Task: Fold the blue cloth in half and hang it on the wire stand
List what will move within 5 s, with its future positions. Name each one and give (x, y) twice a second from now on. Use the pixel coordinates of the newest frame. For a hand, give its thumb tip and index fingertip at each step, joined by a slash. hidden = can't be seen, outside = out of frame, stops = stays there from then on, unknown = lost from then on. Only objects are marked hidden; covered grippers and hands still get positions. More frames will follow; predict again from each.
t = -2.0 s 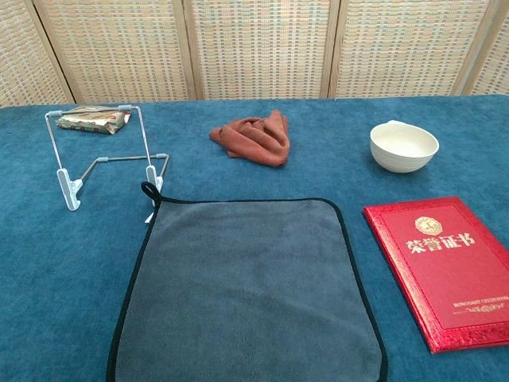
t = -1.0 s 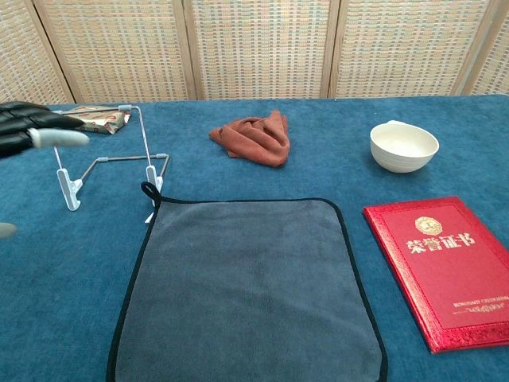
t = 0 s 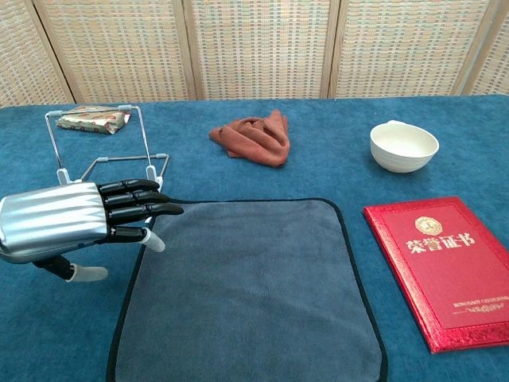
blue and grey cloth: (247, 293) (247, 293) (247, 293) (248, 293) (250, 293) (257, 293) (277, 292) (296, 290) (302, 290) (307, 290) (309, 290)
five-fingered robot hand: (106, 273)/(162, 248) (127, 275)/(181, 249) (135, 275)/(185, 254) (142, 271)/(172, 261) (152, 263)/(161, 262) (182, 249)/(192, 250) (242, 241)/(251, 242) (286, 246)/(292, 244) (312, 248)/(319, 246) (330, 250)/(337, 248) (339, 253)/(348, 251)

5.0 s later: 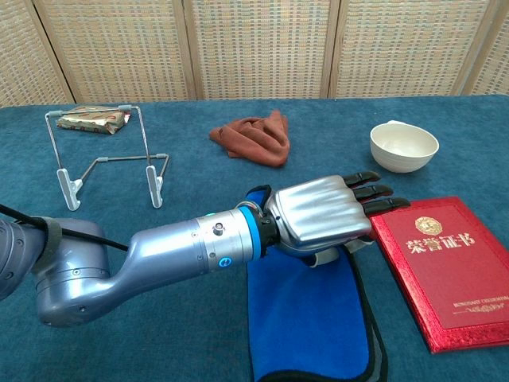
five-fingered robot hand: (339, 253)/(348, 251) (339, 251)/(425, 206) (297, 214)/(348, 182) (247, 233)/(270, 217) (250, 243)/(274, 227) (241, 246)/(267, 228) (245, 252)/(272, 235) (250, 243)/(270, 236) (253, 240)/(258, 241) (276, 210)/(282, 211) (313, 189)/(318, 189)

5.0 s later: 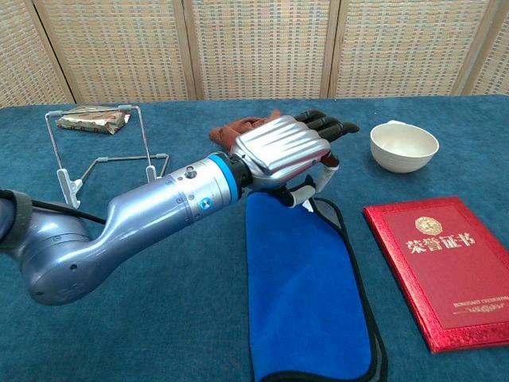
five-fingered robot hand: (313, 189)/(318, 189) (332, 197)/(352, 181) (319, 180)/(364, 111) (252, 173)/(288, 111) (237, 184)/(270, 123) (239, 195)/(258, 159) (249, 204)/(259, 181) (258, 209)/(264, 190) (259, 213)/(263, 194) (260, 217)/(263, 196) (264, 214)/(266, 195)

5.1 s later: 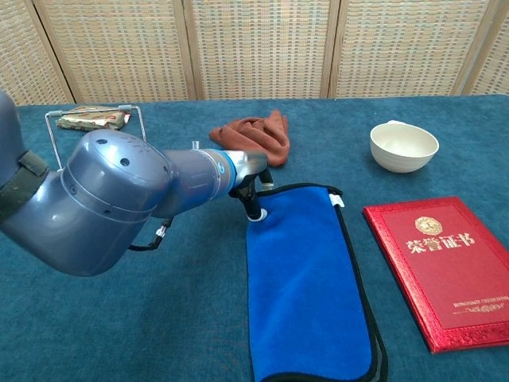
blue and grey cloth: (309, 286) (310, 282) (293, 215) (248, 134) (188, 60) (146, 72) (100, 69) (83, 71) (82, 105) (89, 131) (91, 141)
five-fingered robot hand: (265, 213)/(267, 195) (271, 198)/(273, 180) (269, 129)/(270, 110) outside outside outside outside outside outside outside (1, 147)/(16, 120)

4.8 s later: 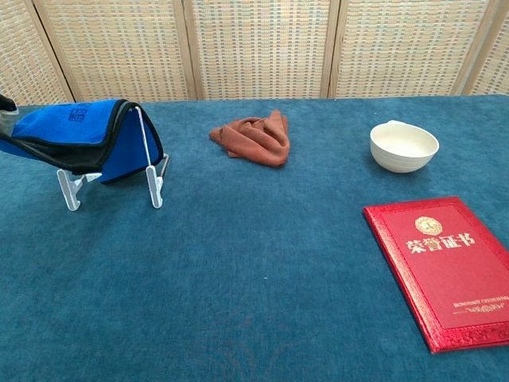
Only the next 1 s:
five-fingered robot hand: (2, 146)/(5, 134) (0, 147)/(33, 100) outside

